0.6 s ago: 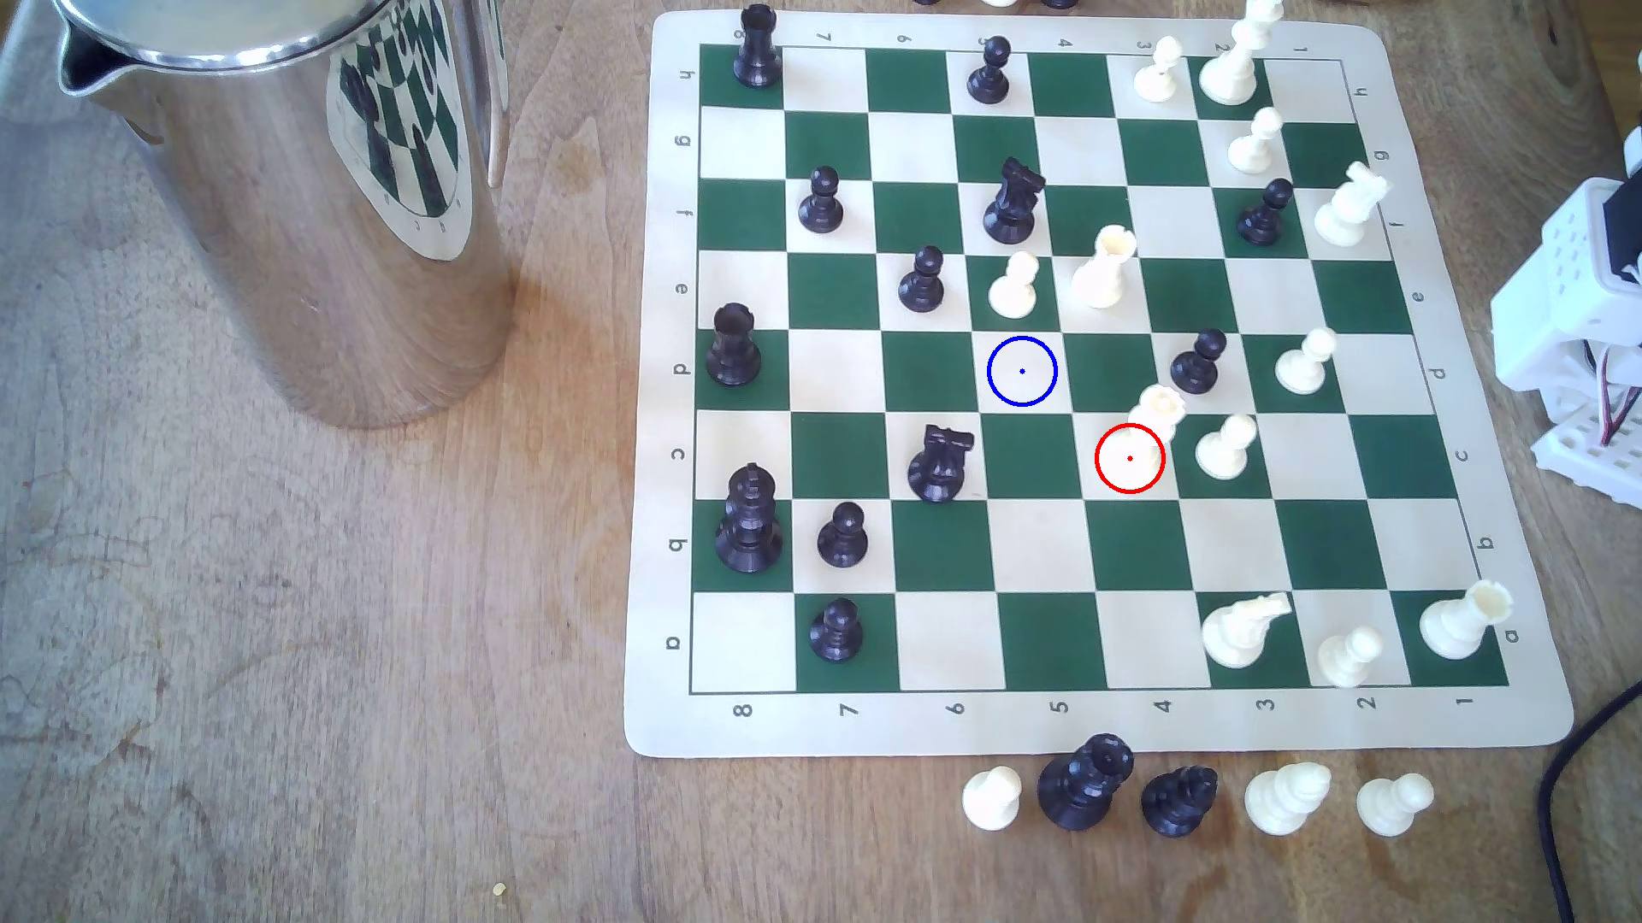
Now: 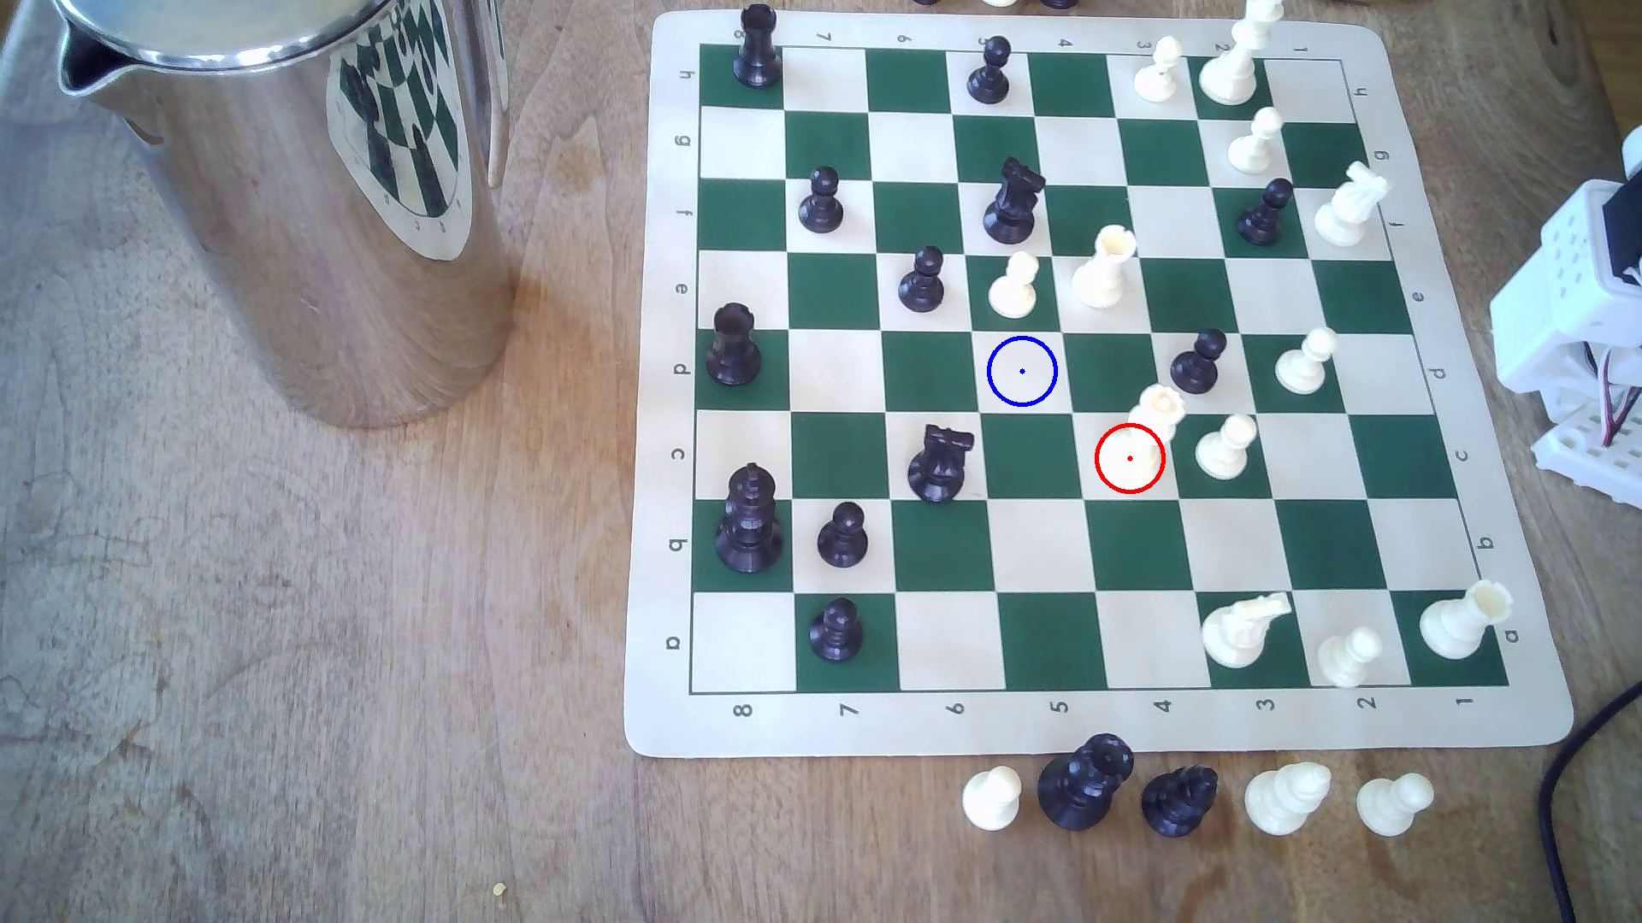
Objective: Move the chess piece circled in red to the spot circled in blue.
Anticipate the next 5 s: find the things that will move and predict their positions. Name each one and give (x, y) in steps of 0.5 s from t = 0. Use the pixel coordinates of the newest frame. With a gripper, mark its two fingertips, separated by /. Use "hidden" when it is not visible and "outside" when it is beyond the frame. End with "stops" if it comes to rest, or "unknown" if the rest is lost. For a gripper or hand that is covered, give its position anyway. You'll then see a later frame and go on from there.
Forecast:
white queen chess piece: (1142, 438) (1142, 438) (1142, 438) (1142, 438) (1142, 438) (1142, 438) (1142, 438) (1142, 438) (1142, 438) (1142, 438) (1114, 376)
gripper: outside outside outside (1304, 25)/(1312, 62) (1309, 328)/(1344, 393) (1258, 350)/(1284, 419) (1186, 385)/(1206, 446) (1167, 407)/(1182, 456) (1132, 403)/(1148, 455) (1143, 411)/(1151, 434) (1136, 360)/(1143, 384)

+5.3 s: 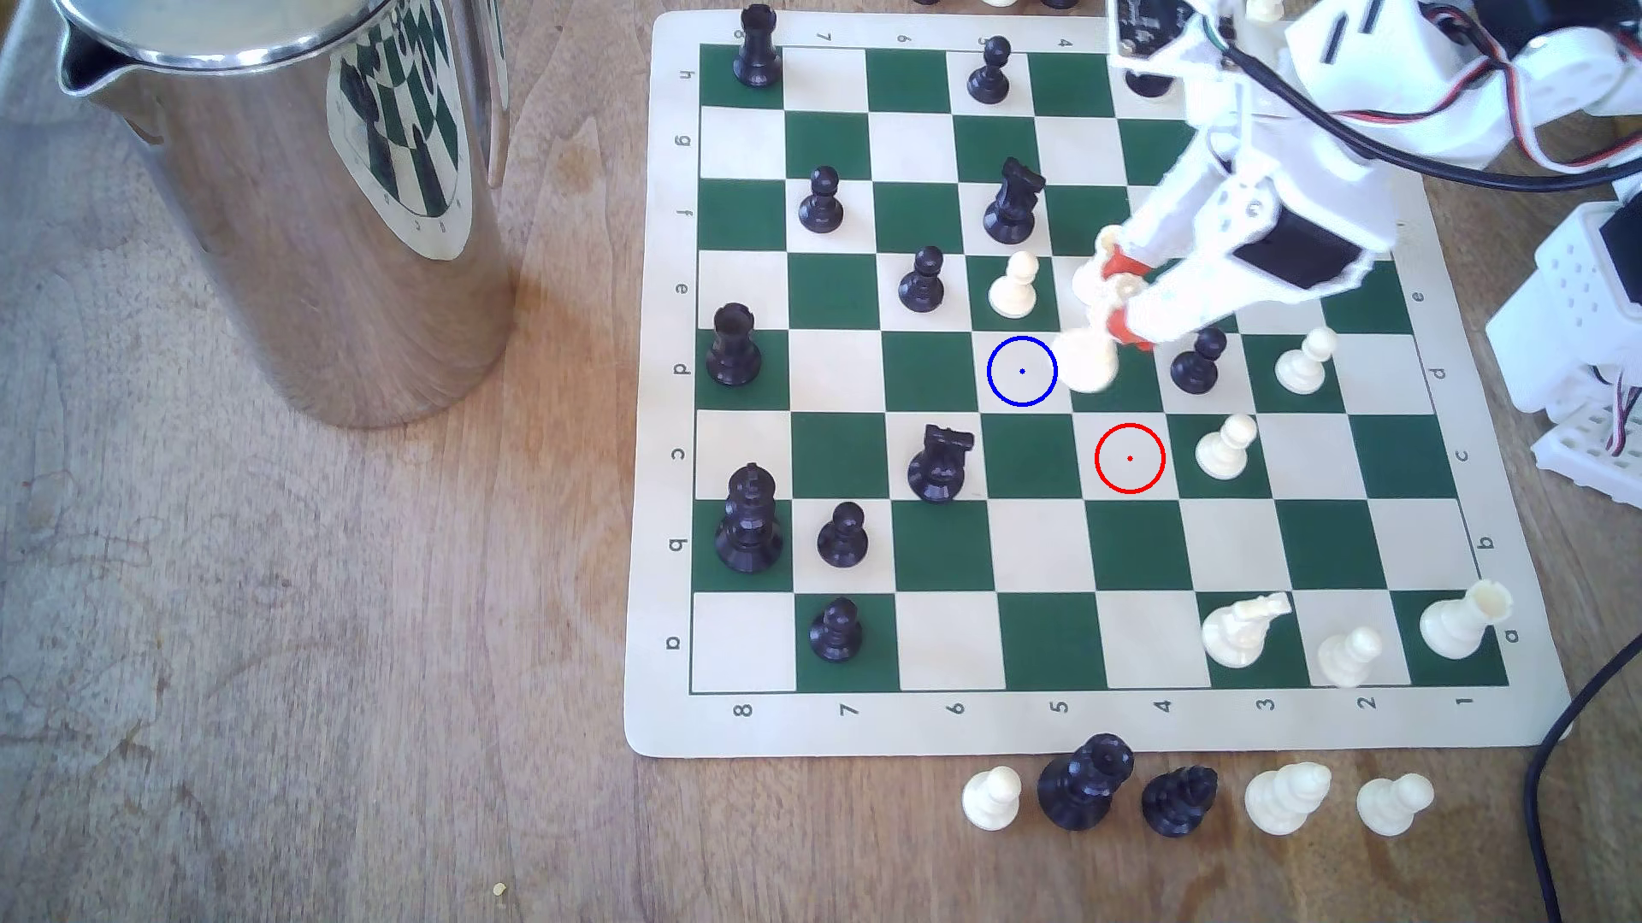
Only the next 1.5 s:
white queen chess piece: (1098, 338) (1031, 346) stops
gripper: (1103, 296)/(1107, 320) (1037, 301)/(1038, 324) (1021, 318)/(1022, 340) (1016, 308)/(1017, 336)

